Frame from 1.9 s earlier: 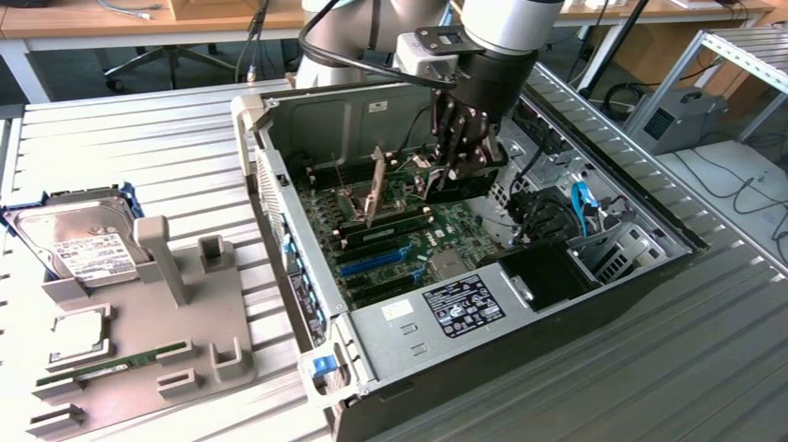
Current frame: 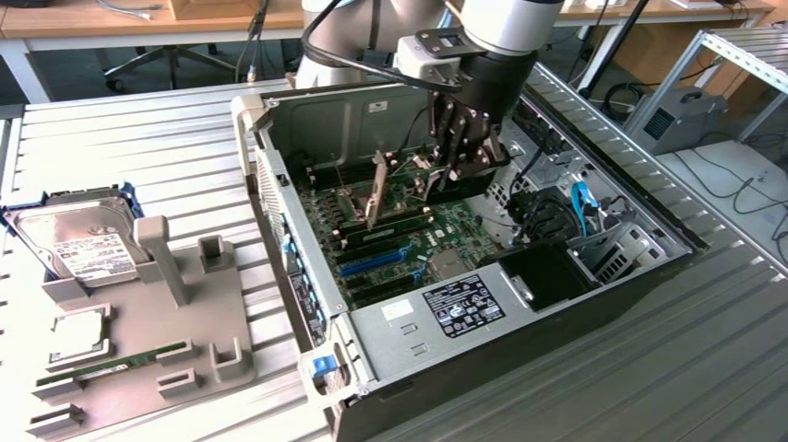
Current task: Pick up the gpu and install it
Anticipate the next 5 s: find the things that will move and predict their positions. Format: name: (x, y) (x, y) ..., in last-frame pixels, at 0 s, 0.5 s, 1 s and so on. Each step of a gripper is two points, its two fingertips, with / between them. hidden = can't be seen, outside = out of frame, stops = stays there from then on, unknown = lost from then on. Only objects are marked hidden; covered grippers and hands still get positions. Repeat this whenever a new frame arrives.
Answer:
graphics card with metal bracket: (437, 180) (434, 185) (430, 191) (427, 193) (425, 194) stops
black robot gripper: (453, 177)/(446, 168) (451, 182)/(442, 173) (448, 187)/(439, 178) (444, 189)/(436, 181) (443, 191)/(434, 182) stops

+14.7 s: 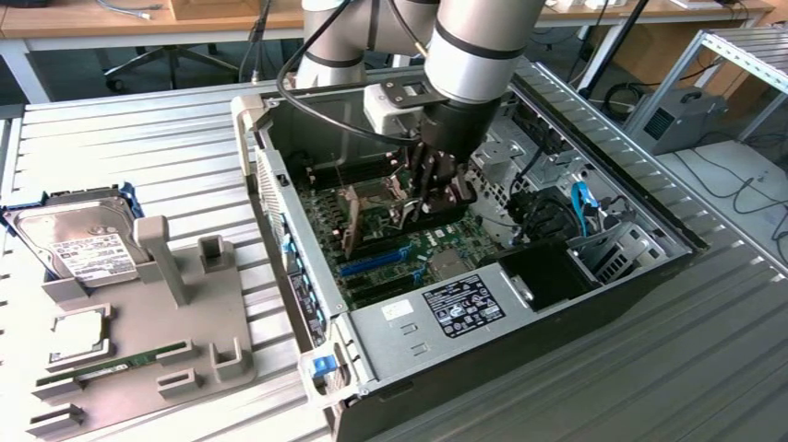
graphics card with metal bracket: (410, 211) (407, 213) (405, 214) (403, 215) (401, 216) (400, 217) (398, 221) (395, 225) stops
black robot gripper: (426, 209)/(417, 200) (423, 210)/(416, 202) (421, 211)/(413, 203) (419, 212)/(411, 203) (417, 213)/(410, 204) (416, 213)/(409, 205) (414, 217)/(406, 209) (412, 221)/(405, 212) stops

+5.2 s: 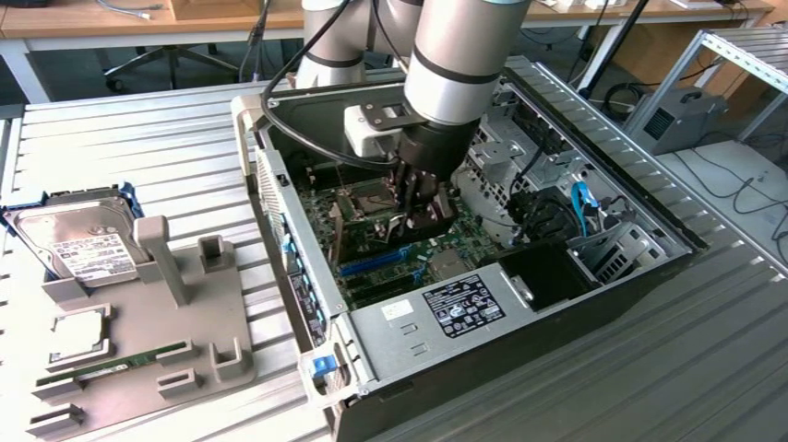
graphics card with metal bracket: (393, 228) (393, 229) (393, 229) (392, 230) (391, 231) (388, 233) (386, 235) (382, 237) (379, 238) stops
black robot gripper: (410, 225)/(403, 216) (410, 225)/(402, 216) (409, 226)/(402, 217) (409, 227)/(401, 218) (408, 228)/(401, 219) (405, 230)/(397, 221) (401, 232)/(394, 223) (396, 233)/(389, 225) (394, 235)/(387, 226) (390, 236)/(384, 227) (388, 237)/(382, 228)

